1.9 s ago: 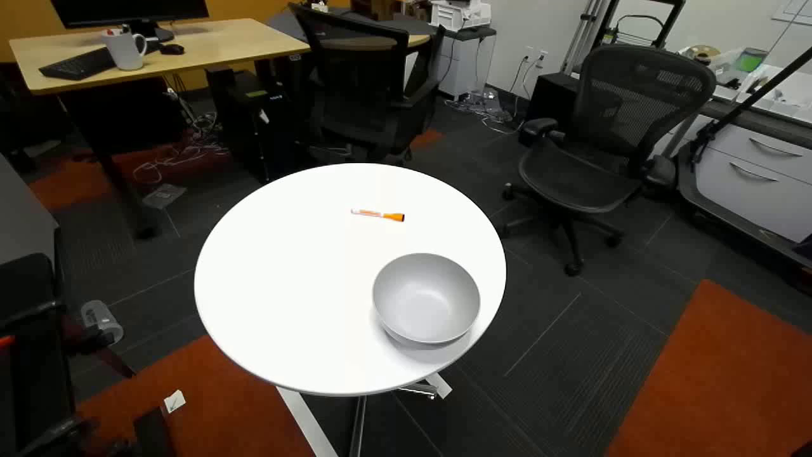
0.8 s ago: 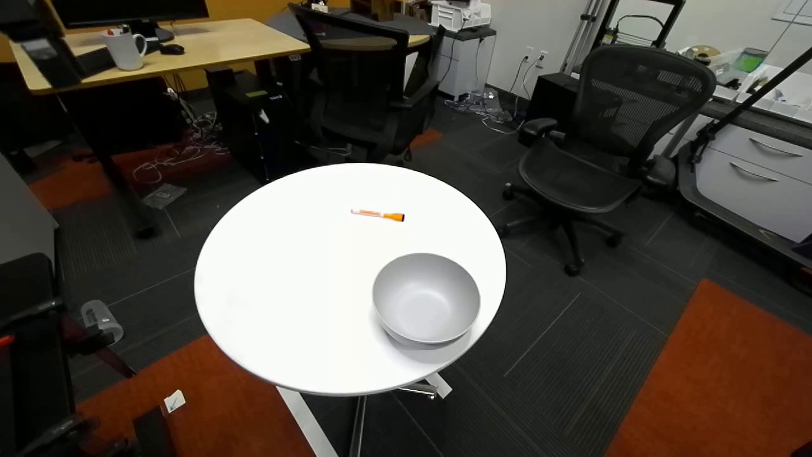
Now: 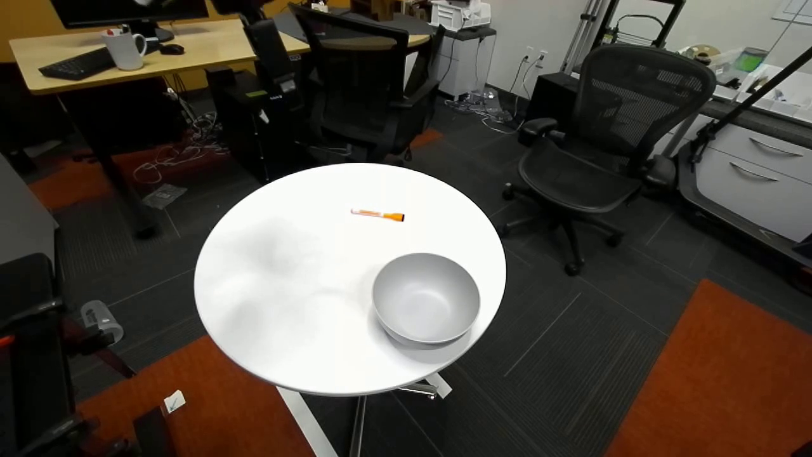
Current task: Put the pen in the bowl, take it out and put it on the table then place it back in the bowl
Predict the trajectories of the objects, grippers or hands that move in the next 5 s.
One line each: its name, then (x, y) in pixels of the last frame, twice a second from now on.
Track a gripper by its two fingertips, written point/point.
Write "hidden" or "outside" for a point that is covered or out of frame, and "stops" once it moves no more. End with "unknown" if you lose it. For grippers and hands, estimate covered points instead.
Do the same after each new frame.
gripper: (297, 104)/(283, 88) (335, 132)/(325, 107) (337, 137)/(328, 112) (343, 148)/(339, 122) (347, 174)/(350, 148) (362, 200)/(367, 174) (371, 210)/(376, 185) (369, 220)/(374, 197) (368, 225)/(372, 206) (373, 220)/(374, 213) (376, 207)/(376, 204)

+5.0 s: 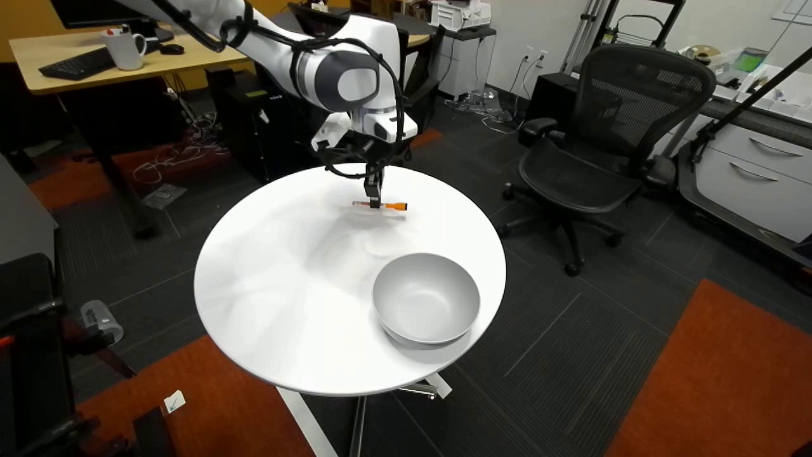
orange marker pen: (379, 206) (379, 187) (387, 209) (395, 233) (406, 258) (419, 282) (431, 303) (426, 308) stops
gripper: (376, 207)/(376, 204) (375, 186)/(377, 183) (367, 206)/(370, 203) (379, 232)/(382, 228) (398, 259)/(401, 254) (412, 264)/(415, 260) (411, 275)/(426, 253) (407, 272)/(432, 236) (407, 271)/(431, 235) (409, 292)/(437, 255) (416, 308)/(443, 273)

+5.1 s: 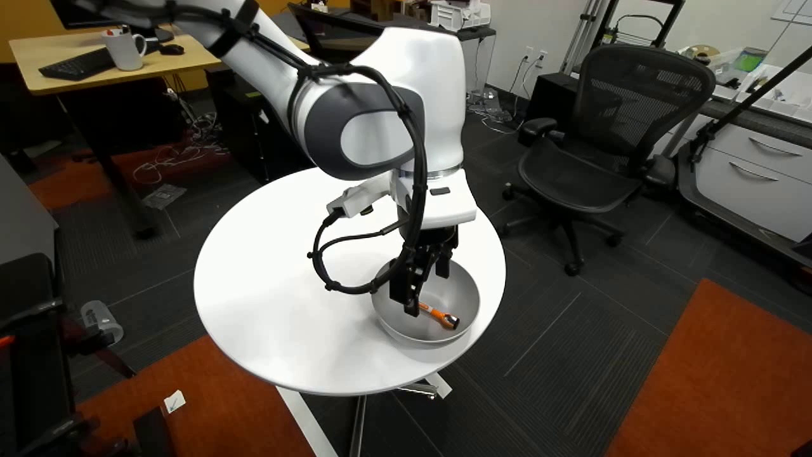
orange marker pen: (426, 308) (426, 308) (426, 308) (426, 308) (431, 297) (438, 283) (422, 249) (381, 209) (350, 204) (325, 209) (320, 222)
gripper: (415, 311)/(442, 276) (415, 320)/(441, 286) (417, 323)/(442, 290) (424, 322)/(436, 308) (432, 317)/(435, 313) (442, 298)/(446, 293) (430, 255)/(433, 251) (386, 210)/(387, 206) (360, 199)/(360, 195) (334, 211)/(334, 208) (322, 221)/(322, 217)

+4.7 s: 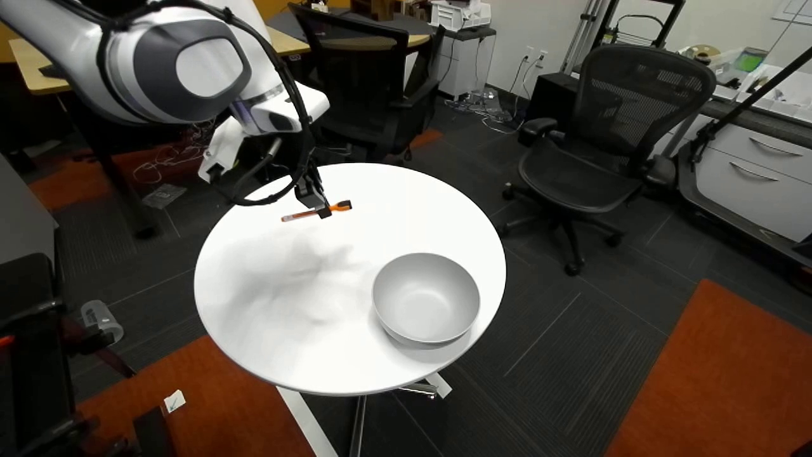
orange marker pen: (317, 212) (322, 230) (324, 246) (324, 253) (324, 253) (324, 253) (324, 253) (333, 247) (350, 238) (376, 231) (411, 252)
gripper: (328, 214)/(327, 210) (325, 227)/(324, 224) (334, 239)/(332, 228) (337, 241)/(331, 217) (346, 244)/(338, 217) (341, 257)/(333, 229) (336, 258)/(330, 240) (335, 249)/(334, 246) (358, 241)/(357, 237) (388, 229)/(387, 225) (423, 255)/(422, 250)

